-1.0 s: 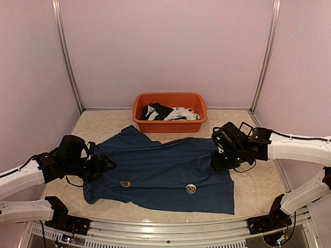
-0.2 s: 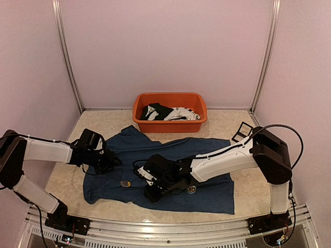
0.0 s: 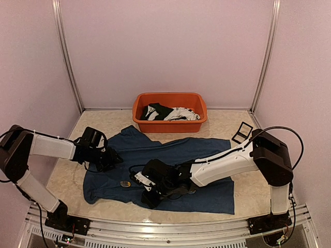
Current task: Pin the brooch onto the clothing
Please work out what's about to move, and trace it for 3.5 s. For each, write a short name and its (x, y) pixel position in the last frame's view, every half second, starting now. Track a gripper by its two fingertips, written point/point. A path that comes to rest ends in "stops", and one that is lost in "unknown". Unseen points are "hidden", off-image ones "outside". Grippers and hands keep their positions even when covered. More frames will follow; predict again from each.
robot's left gripper: (116, 166)/(122, 161) (119, 161)/(124, 157) (119, 160)/(126, 152) (111, 160)/(119, 152) (109, 183)/(113, 180) (113, 191)/(113, 191) (111, 197)/(111, 197) (105, 194)/(109, 191)
robot's right gripper: (143, 201)/(143, 201) (144, 206)/(144, 206) (143, 213)/(146, 210) (176, 165)/(181, 163) (200, 159)/(205, 158) (203, 161)/(208, 161) (204, 159)/(209, 159) (204, 154)/(209, 154)

